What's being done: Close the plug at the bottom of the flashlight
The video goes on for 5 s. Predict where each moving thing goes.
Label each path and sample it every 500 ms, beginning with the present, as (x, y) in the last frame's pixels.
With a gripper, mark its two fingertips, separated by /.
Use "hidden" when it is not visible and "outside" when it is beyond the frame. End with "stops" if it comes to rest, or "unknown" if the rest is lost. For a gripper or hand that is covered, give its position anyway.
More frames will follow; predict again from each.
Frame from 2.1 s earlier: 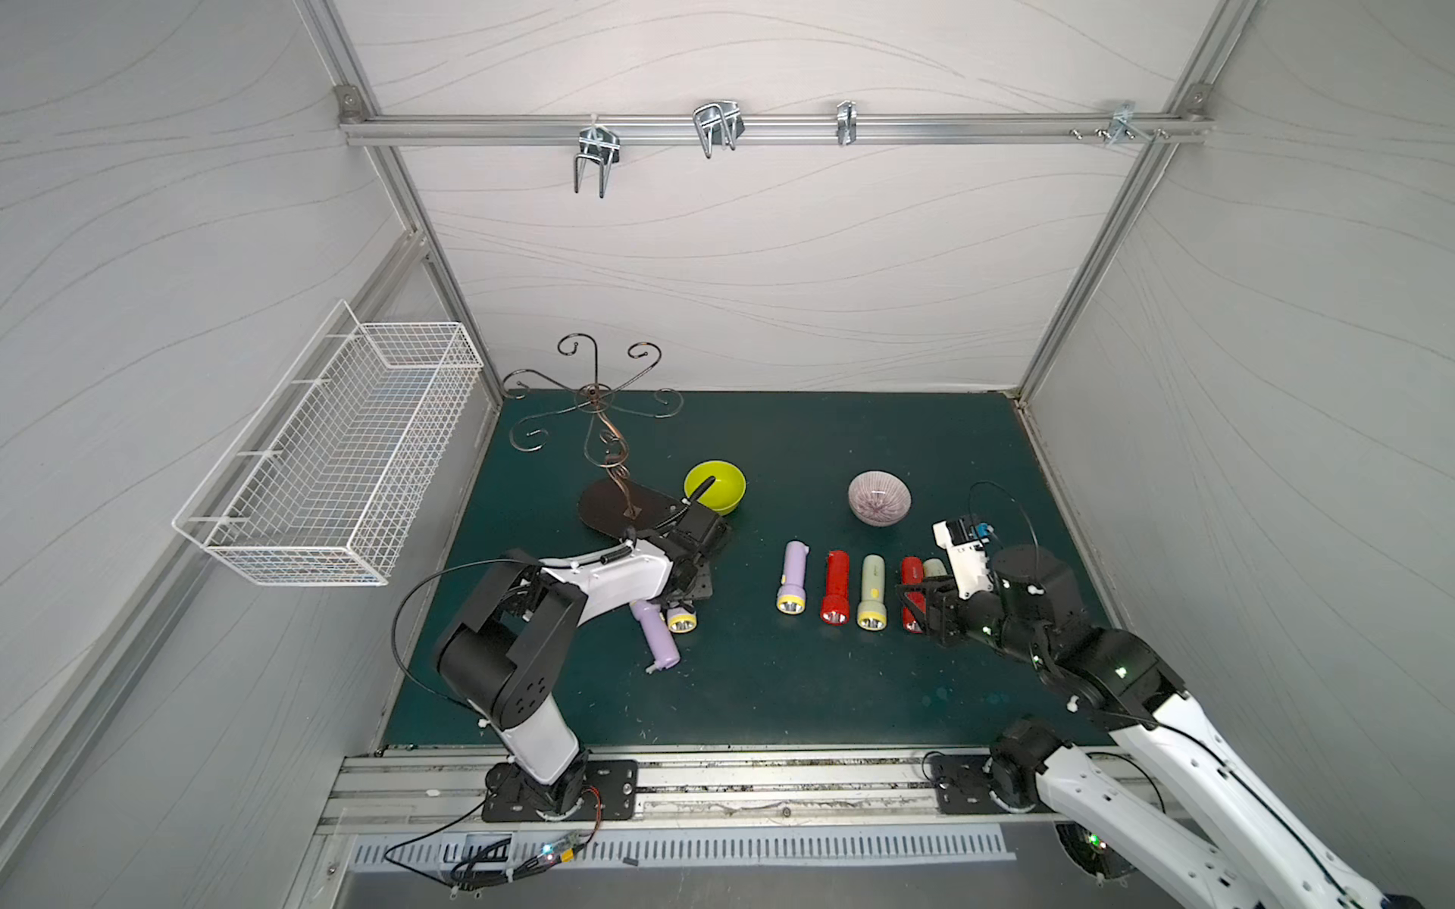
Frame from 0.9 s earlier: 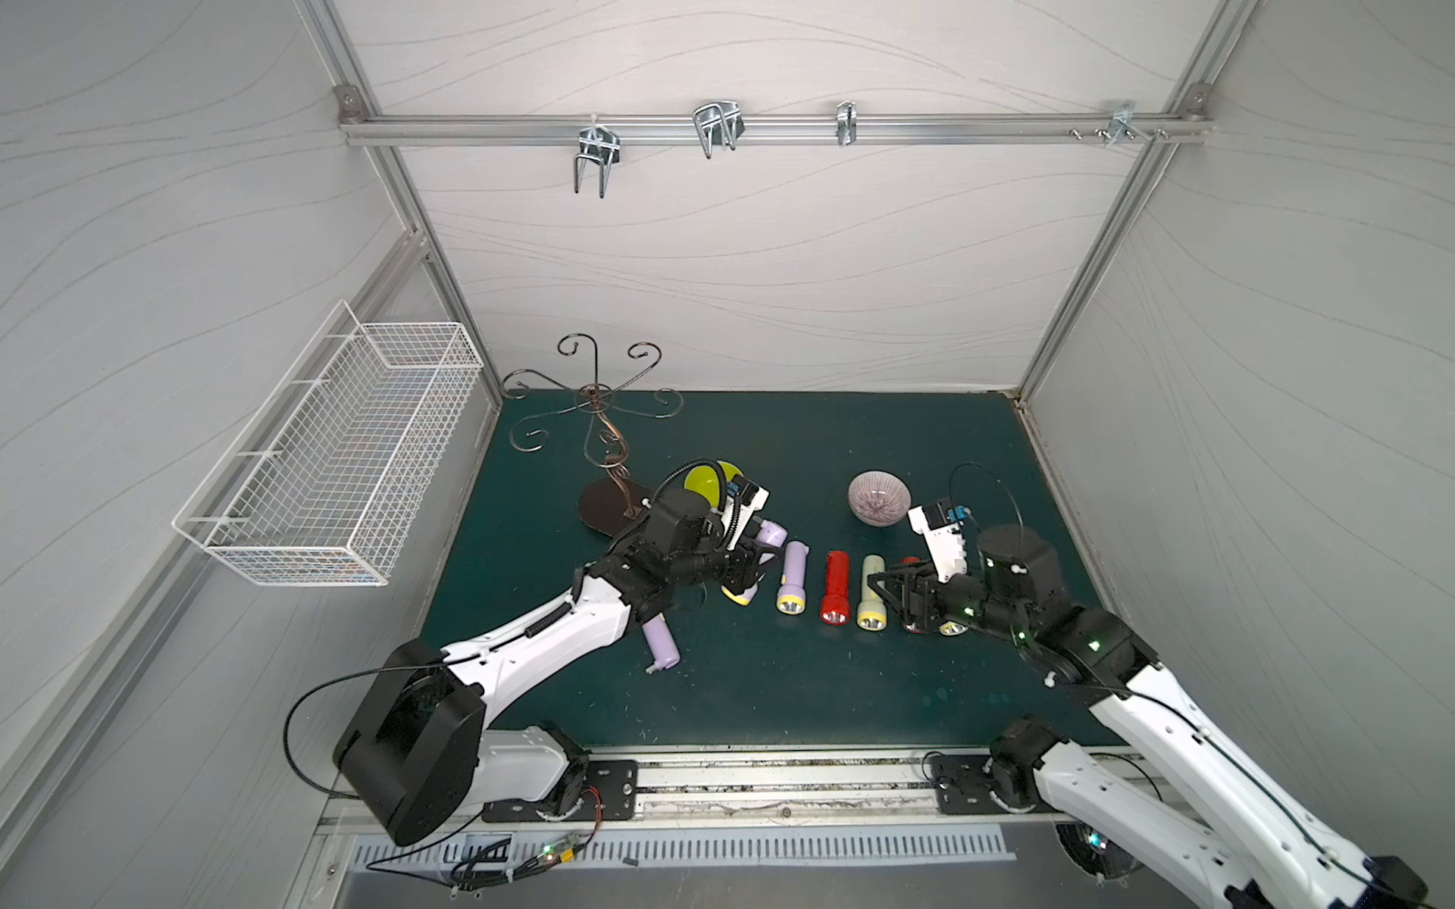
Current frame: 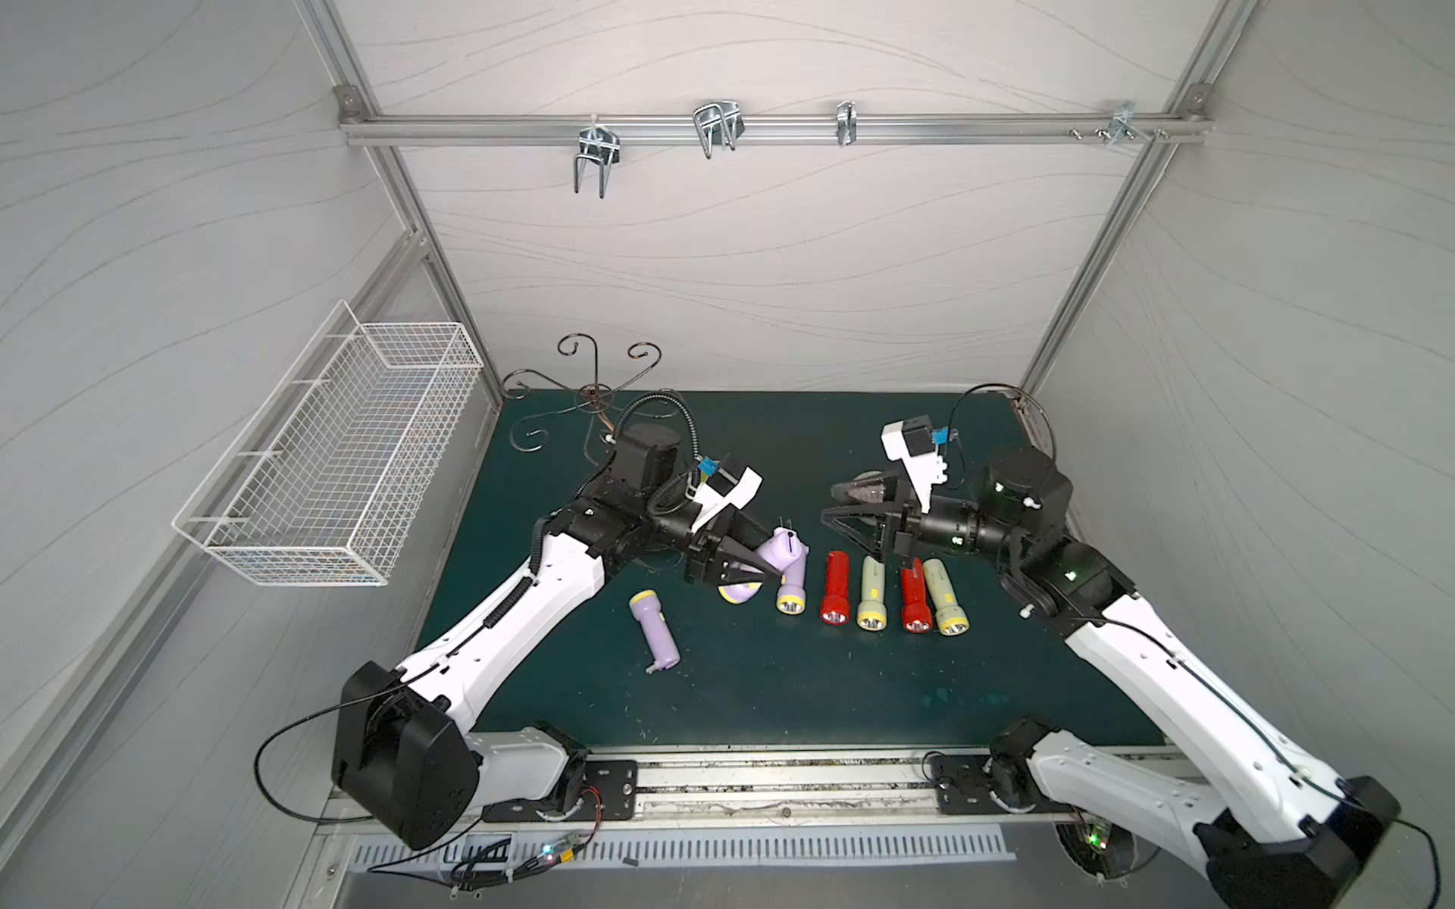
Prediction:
left gripper: (778, 577)/(768, 550) (757, 564)/(748, 539) (757, 564)/(748, 539) (757, 562)/(748, 537) (756, 562)/(747, 537) (753, 563)/(743, 538) (754, 560)/(743, 536) (756, 558)/(744, 536) (764, 563)/(745, 549) (772, 569)/(747, 562) (778, 571)/(748, 569)
right gripper: (823, 520)/(830, 491) (768, 595)/(775, 548) (771, 570)/(771, 545) (763, 560)/(763, 536) (761, 551)/(761, 529) (761, 539)/(761, 521) (778, 541)/(778, 522) (800, 546)/(800, 525) (851, 564)/(848, 545) (901, 583)/(896, 564) (934, 595)/(928, 577)

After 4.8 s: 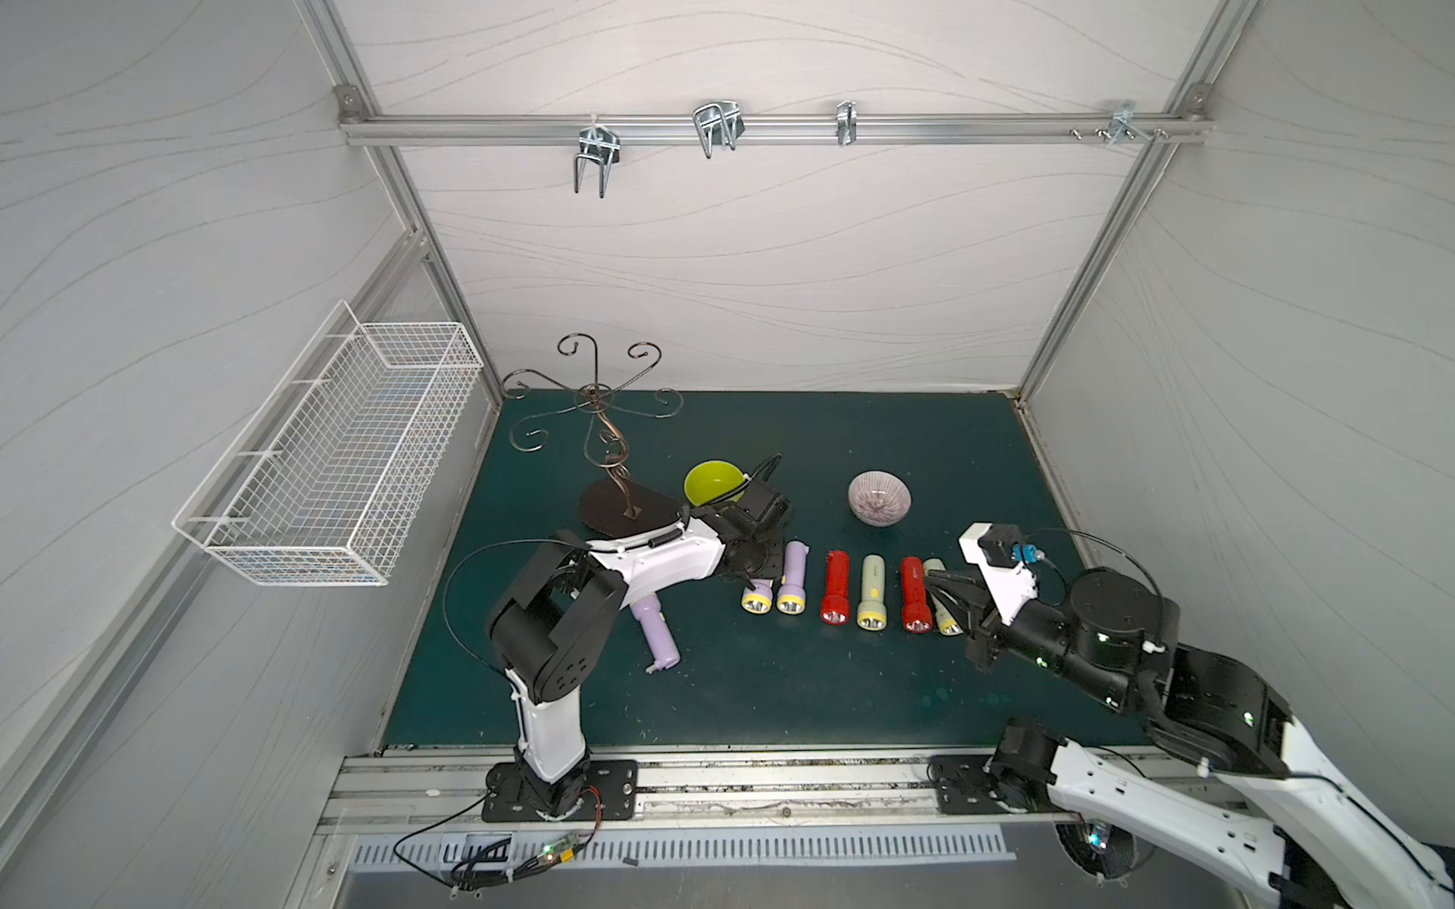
purple flashlight: (655, 629) (655, 629) (655, 629) (655, 629) (655, 629) (655, 629) (655, 629) (662, 615) (679, 582) (686, 567) (685, 570)
left gripper: (778, 573)/(748, 570) (780, 571)/(750, 569) (783, 565)/(750, 563) (738, 570)/(701, 568) (662, 591)/(625, 589) (640, 581)/(607, 580) (636, 572)/(608, 569) (646, 578)/(627, 564) (657, 586)/(643, 560) (668, 593)/(653, 563) (677, 580)/(664, 558)
right gripper: (934, 595)/(928, 577) (933, 597)/(926, 579) (926, 601)/(920, 583) (896, 612)/(891, 594) (807, 659)/(797, 644) (697, 717)/(684, 705) (653, 706)/(653, 689) (666, 651)/(684, 628) (689, 614)/(706, 594) (709, 599)/(720, 578) (705, 604)/(715, 583)

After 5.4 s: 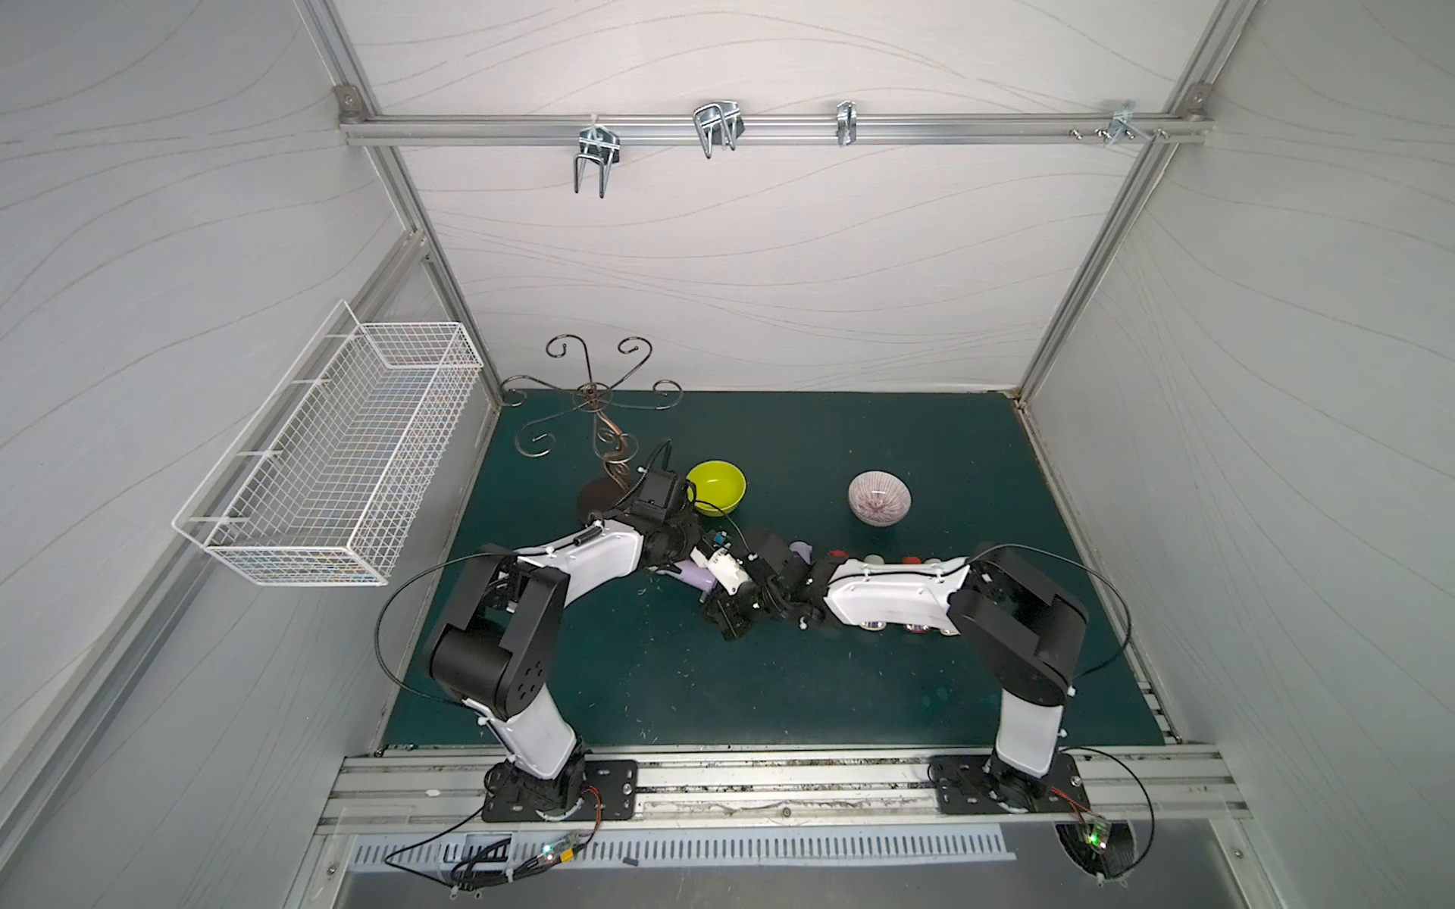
purple flashlight: (684, 573) (675, 594) (673, 614) (671, 621) (669, 628) (668, 632) (668, 632) (668, 632) (672, 631) stops
left gripper: (684, 570)/(673, 554) (675, 595)/(661, 580) (675, 611)/(655, 600) (679, 618)/(658, 608) (682, 625)/(662, 616) (679, 630)/(661, 619) (667, 631)/(653, 616) (655, 632)/(646, 614) (656, 631)/(651, 607) (660, 630)/(661, 603) (664, 629)/(671, 598)
right gripper: (702, 609)/(712, 586) (706, 621)/(712, 595) (727, 623)/(723, 607) (765, 629)/(760, 614) (803, 635)/(796, 621) (816, 648)/(809, 634) (792, 672)/(784, 658) (768, 695)/(759, 682) (738, 670)/(728, 657) (730, 641)/(721, 628) (723, 611)/(714, 600)

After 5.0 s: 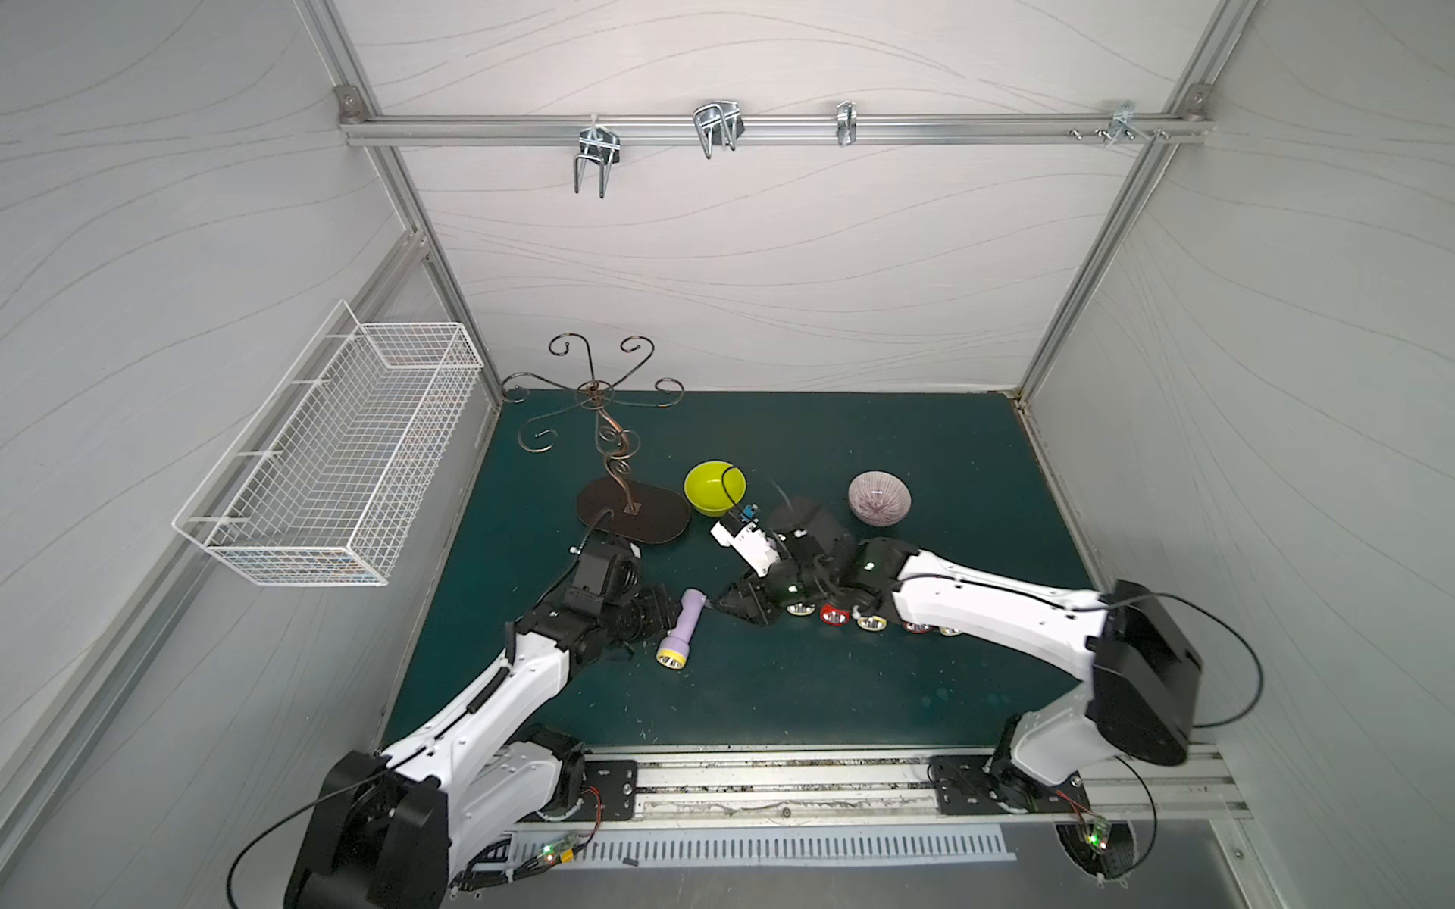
purple flashlight: (682, 629) (686, 628) (690, 627) (714, 607) (749, 573) (776, 560) (767, 578) (764, 581) stops
left gripper: (664, 629)/(671, 598) (684, 626)/(675, 606) (705, 623)/(679, 614) (727, 607)/(705, 595) (767, 575)/(750, 557) (801, 559)/(785, 538) (791, 583)/(779, 560) (787, 586)/(776, 563) stops
right gripper: (723, 611)/(714, 600) (765, 623)/(757, 610) (808, 634)/(801, 621) (823, 629)/(816, 614) (823, 590)/(816, 571) (818, 550)/(814, 530) (812, 541)/(812, 515) (800, 561)/(795, 532) stops

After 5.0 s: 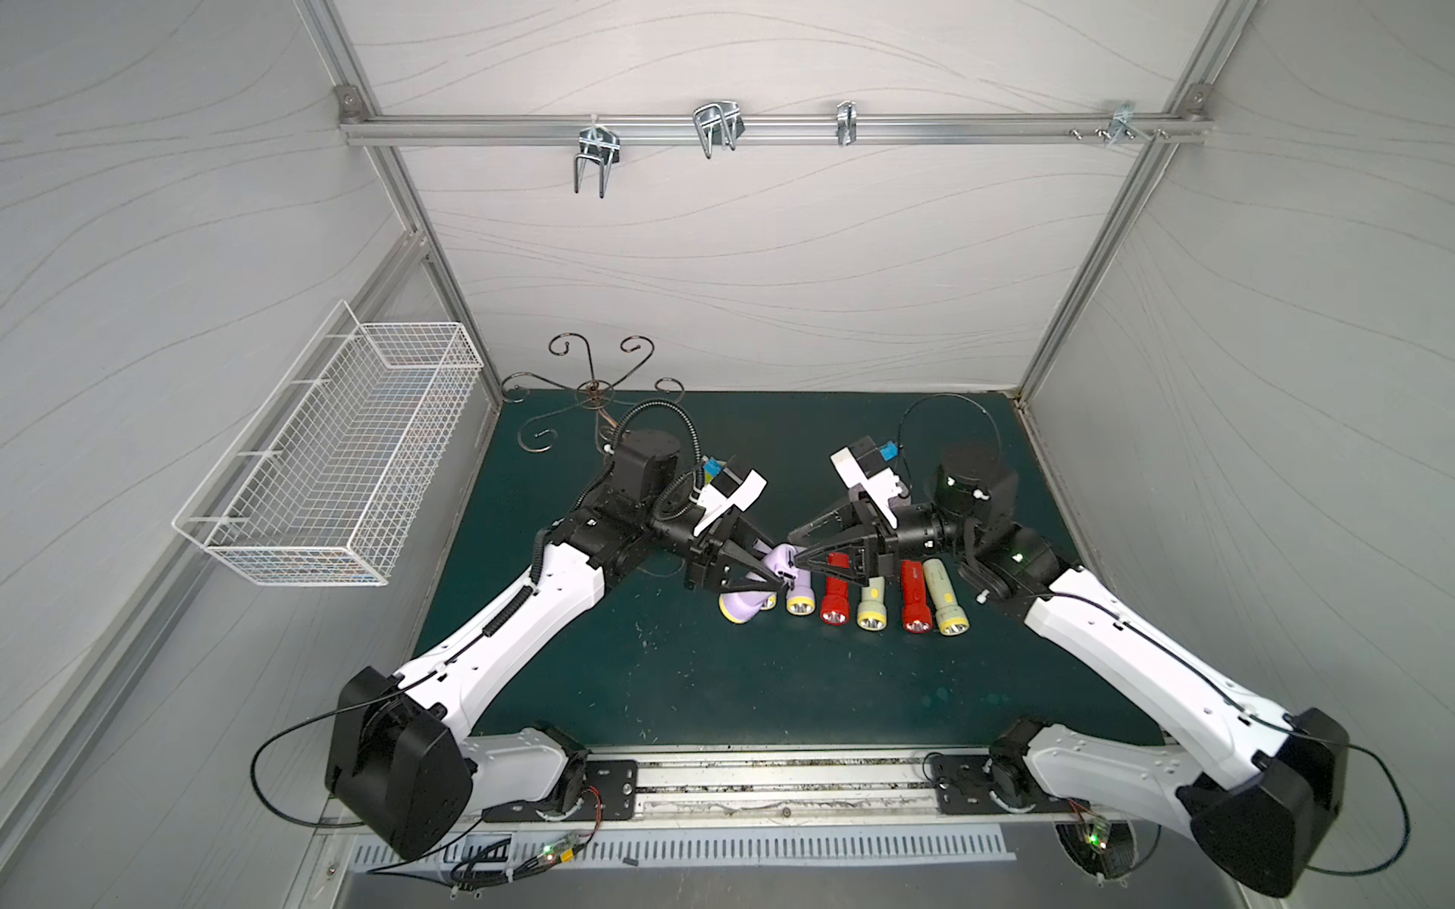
purple flashlight: (757, 584) (756, 586) (754, 591) (753, 595) (759, 579) (754, 544) (721, 548) (721, 575) stops
left gripper: (784, 589)/(768, 566) (783, 590)/(768, 568) (781, 595)/(765, 572) (779, 599)/(764, 575) (785, 580)/(770, 557) (778, 538)/(757, 525) (736, 545)/(708, 542) (738, 572)/(708, 569) (738, 575)/(706, 573) (743, 567)/(705, 565) (725, 549)/(690, 544)
right gripper: (791, 561)/(787, 539) (789, 563)/(784, 542) (786, 560)/(780, 544) (787, 551)/(783, 538) (804, 530)/(803, 519) (843, 532)/(843, 520) (876, 563)/(878, 549) (888, 570)/(890, 554) (883, 570)/(886, 554) (876, 570)/(882, 554) (892, 585)/(888, 556)

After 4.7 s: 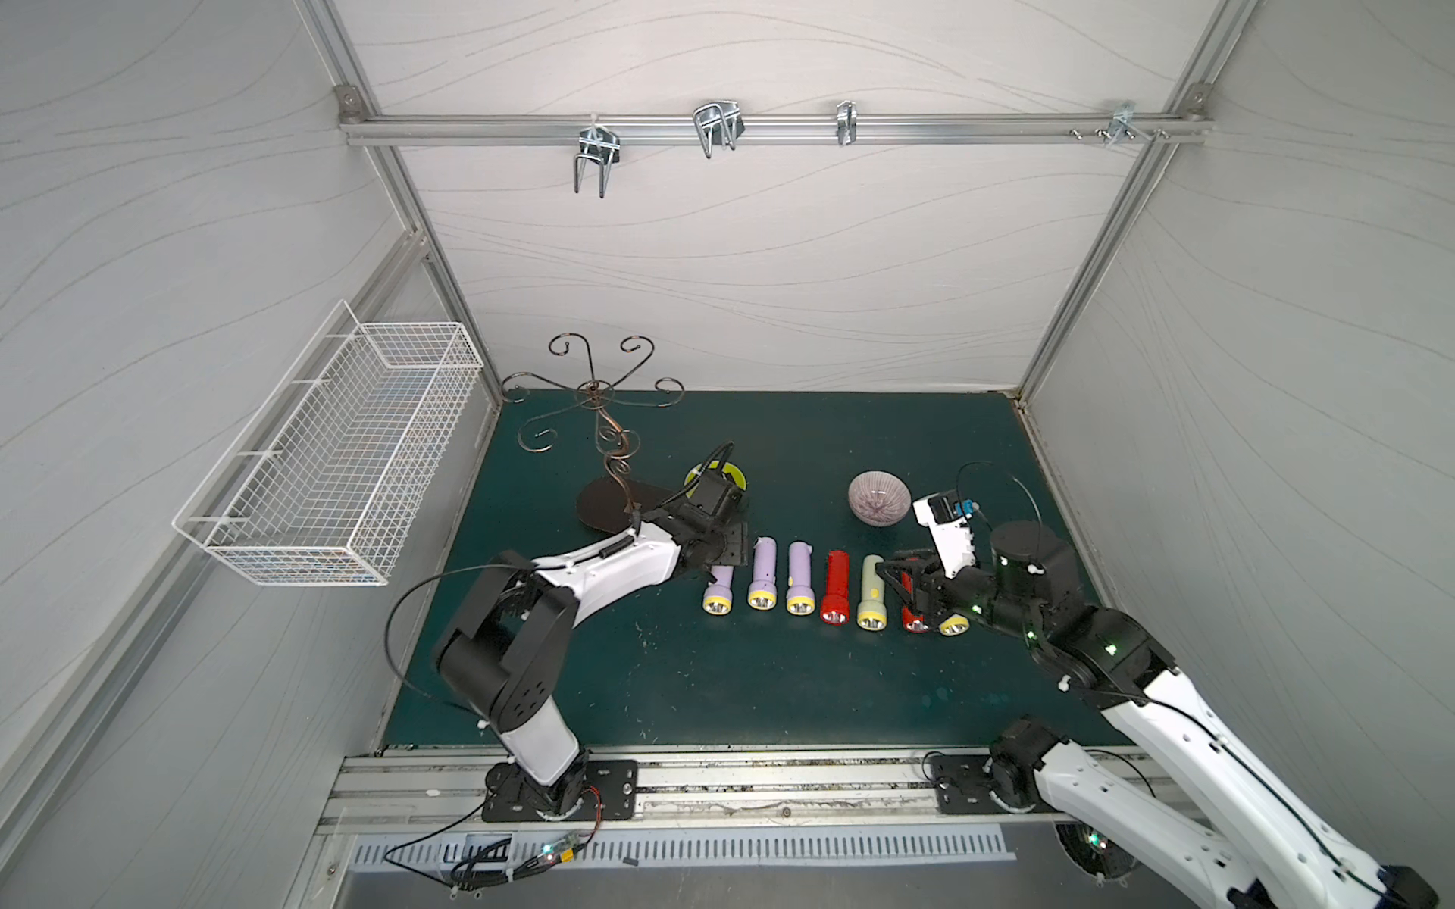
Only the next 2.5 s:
left gripper: (746, 561)/(705, 559) (712, 541)/(680, 534) (666, 545)/(637, 539) (634, 544)/(606, 540) (618, 544)/(593, 537) (622, 545)/(599, 534)
right gripper: (875, 570)/(882, 554) (903, 595)/(891, 557) (903, 591)/(898, 550) (912, 563)/(911, 532) (916, 545)/(919, 522) (916, 541)/(921, 520)

